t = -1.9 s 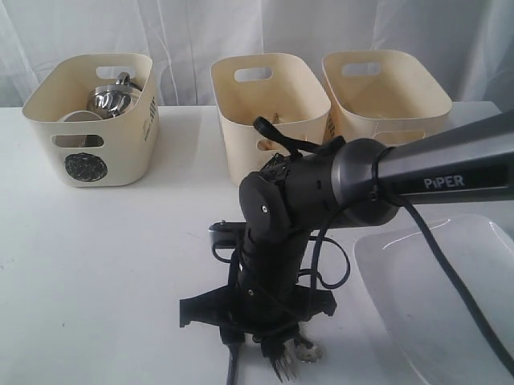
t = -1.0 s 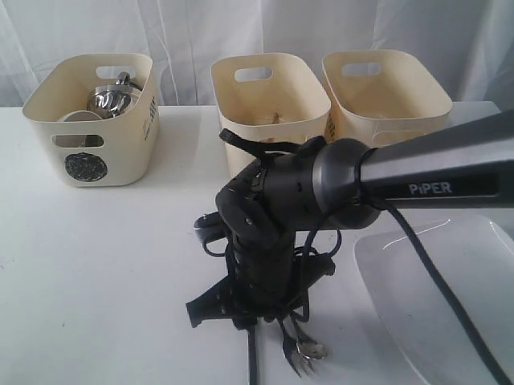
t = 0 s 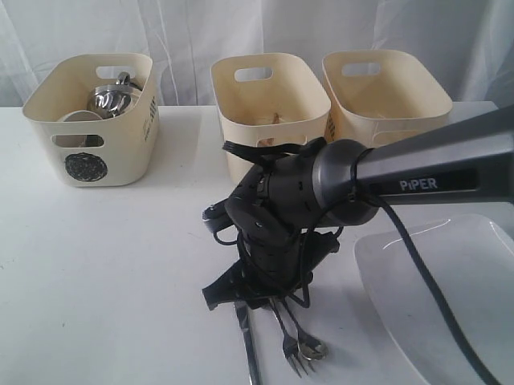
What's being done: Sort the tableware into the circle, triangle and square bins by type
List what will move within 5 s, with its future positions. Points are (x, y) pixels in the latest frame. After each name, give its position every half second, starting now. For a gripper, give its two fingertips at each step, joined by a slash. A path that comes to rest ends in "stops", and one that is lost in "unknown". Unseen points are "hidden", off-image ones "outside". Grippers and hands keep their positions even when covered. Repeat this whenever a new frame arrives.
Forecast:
metal fork: (279, 320) (277, 317) (275, 291) (273, 234) (286, 147) (275, 86) hidden hidden hidden hidden hidden
metal spoon: (292, 317) (284, 315) (279, 291) (277, 233) (288, 147) (274, 86) hidden hidden hidden hidden hidden
robot's right gripper: (261, 302)/(287, 289) (259, 302)/(281, 292) (257, 306)/(263, 302) (251, 249)/(258, 245) (271, 123)/(277, 124) (269, 80)/(274, 84) (273, 57)/(277, 59) (260, 56)/(278, 66) (295, 152)/(295, 152) (252, 368)/(274, 356) (230, 360)/(255, 350)

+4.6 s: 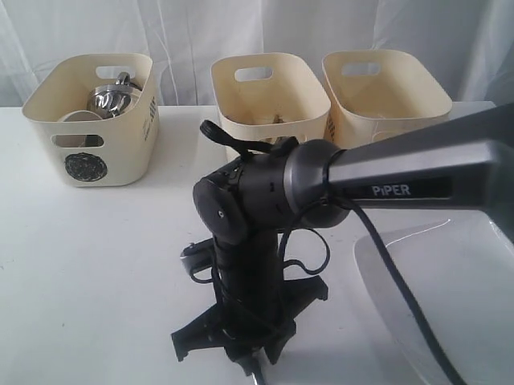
metal table knife: (244, 328) (239, 328) (235, 329) (242, 238) (253, 124) (259, 56) hidden hidden hidden hidden hidden
robot's right gripper: (245, 372)/(271, 361) (232, 356)/(254, 347) (240, 352)/(250, 348) (225, 316)/(234, 311) (216, 205)/(226, 203) (268, 22)/(276, 23) (261, 46)/(282, 45) (453, 120)/(453, 120) outside outside outside

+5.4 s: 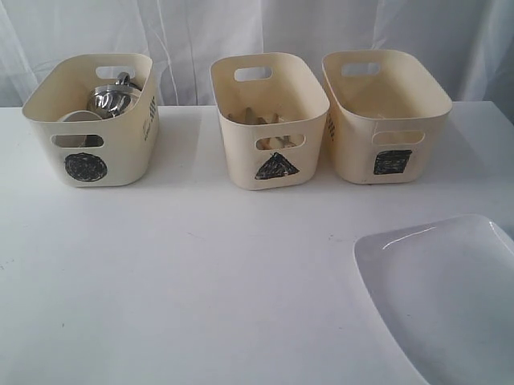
white square plate: (459, 302) (439, 293) (456, 271) (448, 239) (430, 245) (427, 245) (401, 257) (410, 191) (428, 105) (446, 19) (428, 38)
robot's right gripper: outside outside outside outside (491, 301)/outside (500, 303)/(512, 312) (489, 282)/(493, 284) (494, 253)/(497, 254) outside outside (477, 43)/(480, 44)

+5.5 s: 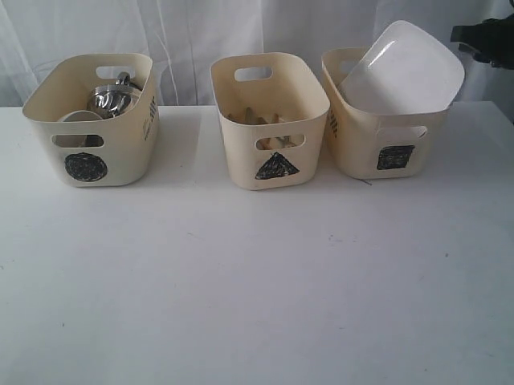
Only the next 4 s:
robot's right gripper: (460, 44)/(478, 47) outside outside outside outside outside stops

